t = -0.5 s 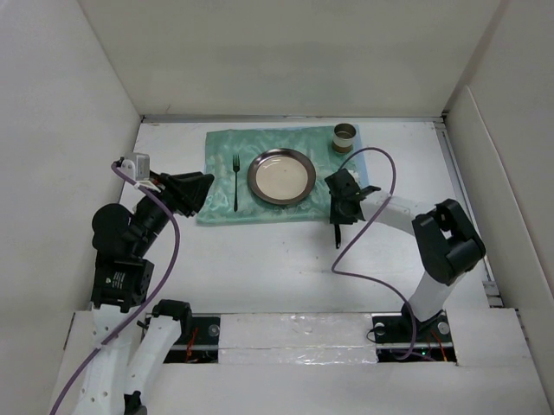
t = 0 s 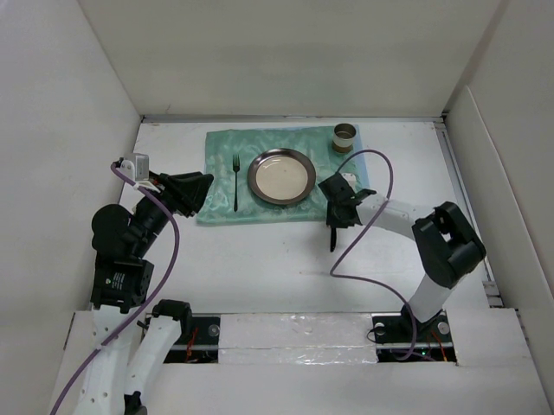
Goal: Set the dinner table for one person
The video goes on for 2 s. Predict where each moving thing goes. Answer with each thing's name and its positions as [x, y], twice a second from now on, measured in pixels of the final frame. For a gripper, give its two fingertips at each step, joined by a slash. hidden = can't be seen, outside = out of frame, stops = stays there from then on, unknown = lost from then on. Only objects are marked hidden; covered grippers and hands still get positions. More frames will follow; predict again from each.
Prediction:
black knife: [332, 225] [331, 197] [332, 180] [336, 177] [336, 178]
robot's left gripper: [203, 172]/[212, 173] [203, 172]/[212, 173] [204, 171]/[214, 172] [200, 169]/[214, 170] [189, 169]/[215, 170]
robot's right gripper: [334, 224]/[334, 224] [335, 207]/[335, 207] [332, 180]/[332, 180] [331, 180]/[340, 180] [319, 154]/[348, 152]

